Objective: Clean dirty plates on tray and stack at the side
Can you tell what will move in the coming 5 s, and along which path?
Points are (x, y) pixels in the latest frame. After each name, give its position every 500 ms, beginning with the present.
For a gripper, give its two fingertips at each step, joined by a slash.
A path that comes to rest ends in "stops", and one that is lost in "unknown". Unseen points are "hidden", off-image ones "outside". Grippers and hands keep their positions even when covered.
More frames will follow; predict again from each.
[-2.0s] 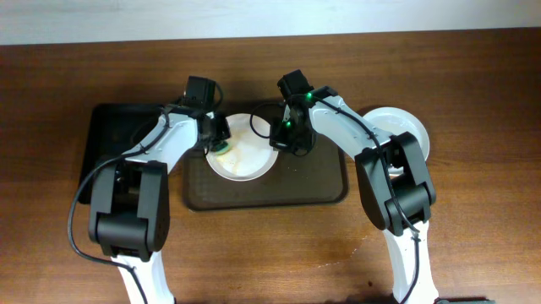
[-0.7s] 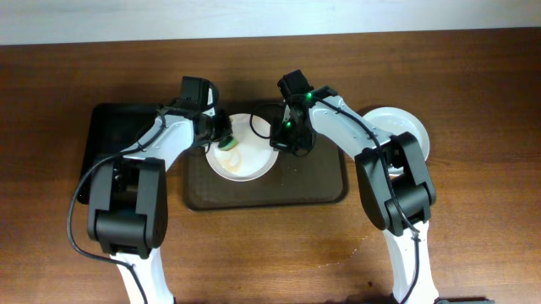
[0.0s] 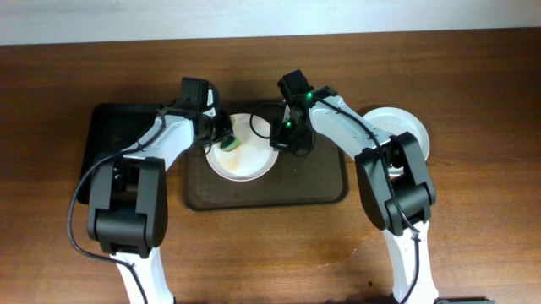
white plate: (242, 147) (243, 148) (273, 134) (309, 117) (359, 106) (412, 110) (391, 132) (387, 136) stops
green and yellow sponge: (229, 138) (228, 166) (198, 119) (200, 121) (200, 121) (203, 122) (159, 115) (139, 144) (131, 162) stops
robot's left gripper: (226, 139)/(226, 139) (233, 167)/(233, 167) (203, 118)/(203, 118) (206, 120)/(206, 120) (206, 120)/(206, 120) (209, 121)/(209, 121) (179, 112)/(179, 112) (135, 143)/(135, 143) (110, 141)/(149, 128) (109, 95)/(155, 83) (109, 95)/(155, 83)
robot's right gripper: (277, 149)/(277, 149) (277, 150)/(277, 150) (310, 133)/(310, 132) (334, 119)/(334, 119) (379, 123)/(379, 123) (453, 121)/(453, 121) (406, 154)/(427, 165) (418, 123)/(447, 139) (415, 129)/(445, 142) (424, 164)/(475, 183) (400, 166)/(451, 161)

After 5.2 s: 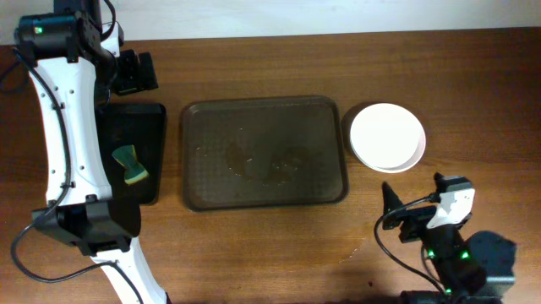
robot's left gripper: (110, 95)/(155, 83) (110, 95)/(155, 83) (109, 95)/(155, 83) (115, 62)/(163, 53) (105, 149)/(156, 139) (124, 198)/(168, 189) (128, 194)/(175, 191) stops
robot's right gripper: (385, 181)/(433, 173) (373, 183)/(418, 173) (369, 188)/(413, 179) stops

